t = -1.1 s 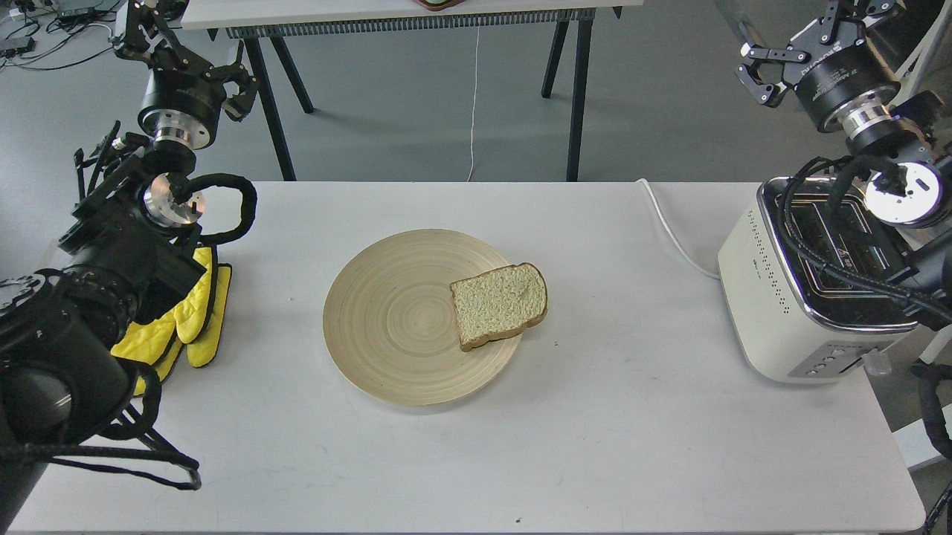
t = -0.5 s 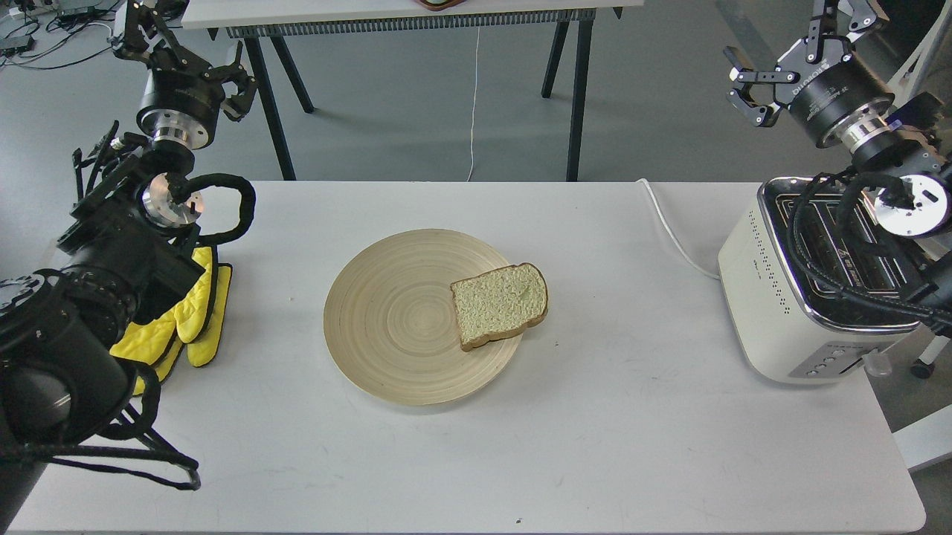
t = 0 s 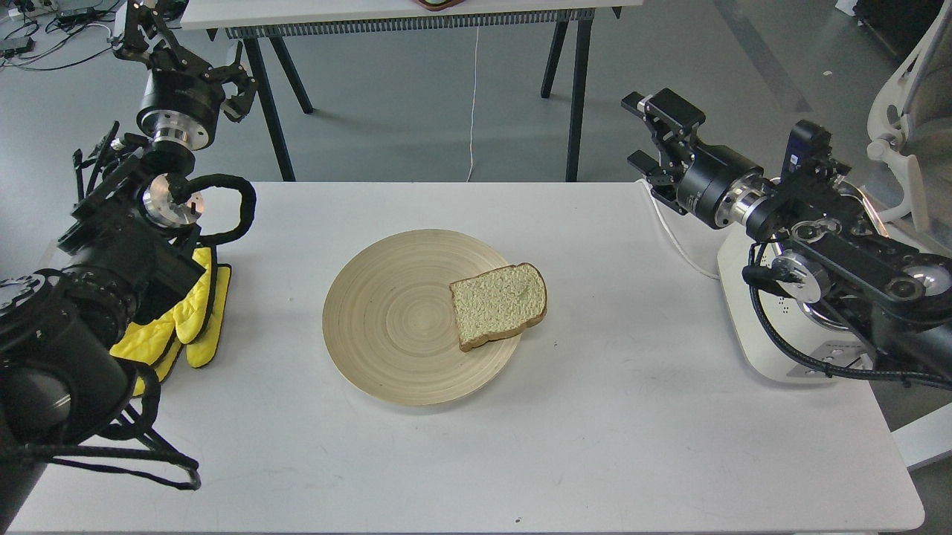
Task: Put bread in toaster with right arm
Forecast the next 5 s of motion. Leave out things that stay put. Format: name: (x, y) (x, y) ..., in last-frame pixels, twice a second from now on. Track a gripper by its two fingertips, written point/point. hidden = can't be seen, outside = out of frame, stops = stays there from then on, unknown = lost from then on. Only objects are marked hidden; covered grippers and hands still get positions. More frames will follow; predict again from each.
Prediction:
slice of bread: (498, 305) (498, 305) (498, 305) (530, 284) (633, 220) (737, 155) (855, 152) (885, 200) (851, 226) (815, 247) (814, 248)
robot's right gripper: (620, 118)/(629, 166) (538, 265)/(563, 282) (531, 281)/(545, 291) (536, 293)/(538, 294) (540, 257)/(541, 257) (721, 106)/(723, 107) (943, 123)/(947, 123) (916, 174)/(920, 174) (856, 203)/(902, 204) (842, 76)/(882, 113) outside/(778, 24)

